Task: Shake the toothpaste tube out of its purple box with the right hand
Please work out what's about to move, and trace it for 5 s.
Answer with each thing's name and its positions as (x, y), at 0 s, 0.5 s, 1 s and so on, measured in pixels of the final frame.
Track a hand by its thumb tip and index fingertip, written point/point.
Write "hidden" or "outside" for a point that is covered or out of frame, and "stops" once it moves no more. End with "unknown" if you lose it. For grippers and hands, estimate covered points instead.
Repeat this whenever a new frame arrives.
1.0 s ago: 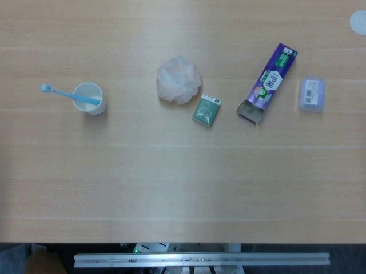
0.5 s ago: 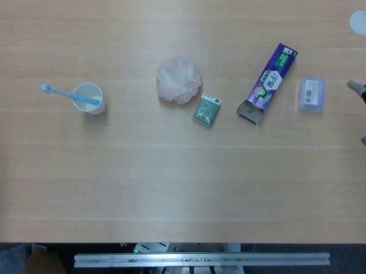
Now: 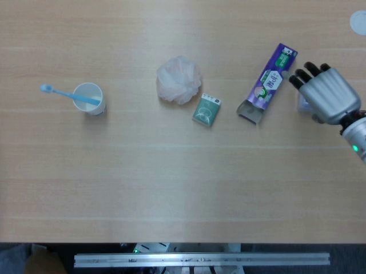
purple toothpaste box: (270, 82) (270, 82) (270, 82) (268, 81) (266, 79) (266, 79) (266, 79) (265, 83) (263, 71) (281, 68) (287, 70)
toothpaste tube with white cap: hidden hidden hidden hidden hidden hidden hidden hidden hidden (241, 113) (224, 143)
right robot hand: (313, 117)/(284, 74) (288, 108)/(264, 72) (268, 103)/(248, 69) (252, 98)/(232, 69) (259, 89)/(240, 56) (287, 79)/(273, 44) (283, 79)/(270, 50) (283, 83)/(271, 58) (282, 73)/(268, 45) (294, 70)/(274, 45) (303, 72)/(283, 45)

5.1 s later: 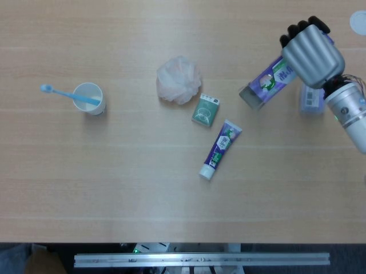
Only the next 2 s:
purple toothpaste box: (287, 70) (281, 95) (268, 69) (265, 59) (265, 59)
right robot hand: (304, 72)/(284, 45) (304, 99)/(287, 68) (311, 98)/(291, 53) outside outside

